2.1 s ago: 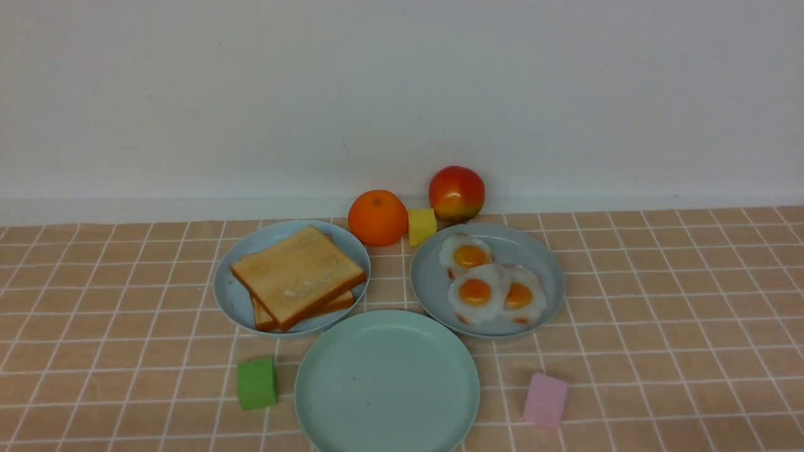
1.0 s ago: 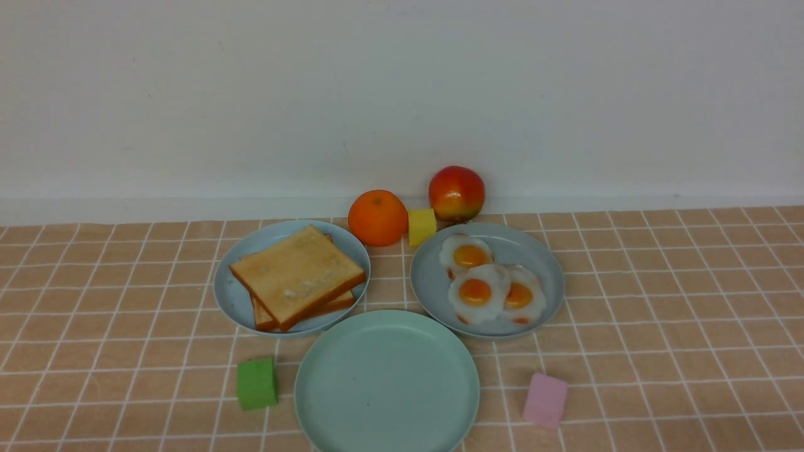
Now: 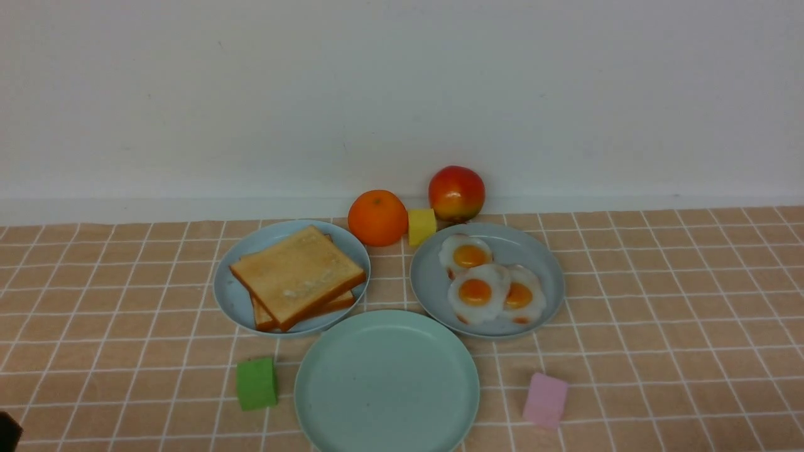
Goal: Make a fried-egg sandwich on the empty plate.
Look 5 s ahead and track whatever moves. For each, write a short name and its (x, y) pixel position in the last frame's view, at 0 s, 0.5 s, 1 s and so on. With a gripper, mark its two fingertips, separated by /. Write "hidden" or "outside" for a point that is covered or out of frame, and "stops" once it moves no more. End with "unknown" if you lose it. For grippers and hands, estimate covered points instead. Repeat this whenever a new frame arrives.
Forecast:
toast slice with pale speckles: (298, 276) (298, 276) (298, 276) (298, 276) (298, 276) (298, 276) (298, 276) (298, 276) (326, 296) (372, 331) (384, 375)
robot's left gripper: outside/(2, 432) outside outside (75, 262)/(102, 242) (202, 278)/(223, 262) (244, 289)/(269, 272) (254, 305)/(279, 288) (263, 306)/(275, 298) (262, 267)/(264, 265) (321, 342)/(323, 342) (333, 382)/(344, 378)
robot's right gripper: outside outside outside outside (668, 347)/(689, 348) (657, 338)/(676, 338) (658, 338)/(678, 338) (658, 337)/(678, 337) (658, 337)/(678, 337) (659, 340)/(678, 340) (662, 344)/(682, 342)

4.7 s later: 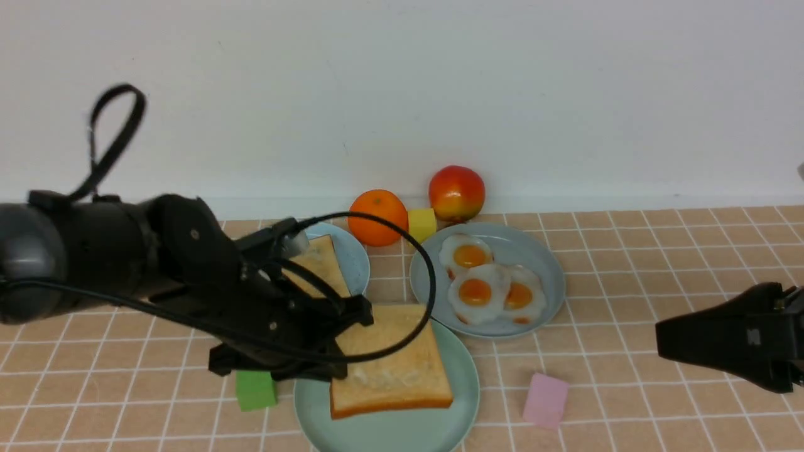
toast slice with pale speckles: (388, 360) (382, 384) (386, 390) stops
fried egg: (477, 294) (477, 294) (477, 294) (477, 294) (477, 294) (477, 294) (477, 287) (468, 288) (426, 320) (378, 364) (371, 381)
robot's left gripper: (337, 369)/(340, 368) (318, 391)/(348, 384) (255, 270)/(300, 267) (286, 397)/(286, 397) (289, 398)/(289, 398) (289, 395)/(289, 395) (290, 392)/(290, 392) (282, 427)/(283, 428) (183, 422)/(185, 422) (39, 385)/(43, 386) (30, 406)/(36, 407)
robot's right gripper: (659, 340)/(678, 340) (666, 340)/(688, 340) (633, 311)/(665, 317) (558, 250)/(588, 256) (501, 244)/(528, 247) (487, 274)/(513, 278) (495, 275)/(500, 276) (502, 234)/(507, 235) (498, 271)/(503, 272) (402, 327)/(406, 328) (397, 340)/(402, 340)

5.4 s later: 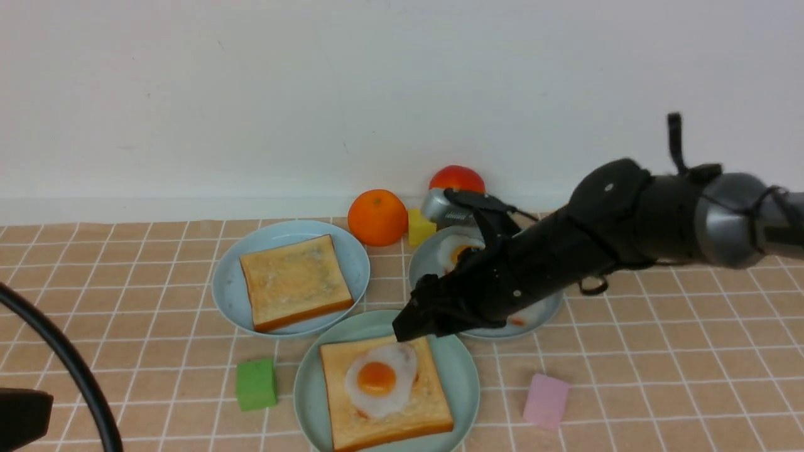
toast slice with greyish centre: (297, 282) (297, 282) (297, 282) (297, 282) (300, 270) (308, 217) (344, 283) (380, 348) (379, 360) stops
robot's left gripper: (29, 411)/(37, 413) (112, 391)/(130, 386) (213, 311)/(259, 298) (221, 274)/(257, 261) (253, 305)/(268, 300) (263, 231)/(264, 230) (329, 354)/(330, 354) (331, 374)/(338, 370) (317, 395)/(349, 380) (291, 338)/(295, 336) outside
robot's right gripper: (395, 335)/(428, 331) (531, 289)/(576, 264) (660, 292)/(660, 292) (683, 379)/(683, 378) (683, 371)/(684, 368) (681, 370)/(683, 365) (682, 376)/(684, 368) (684, 393)/(687, 382) (697, 391)/(702, 377) outside outside

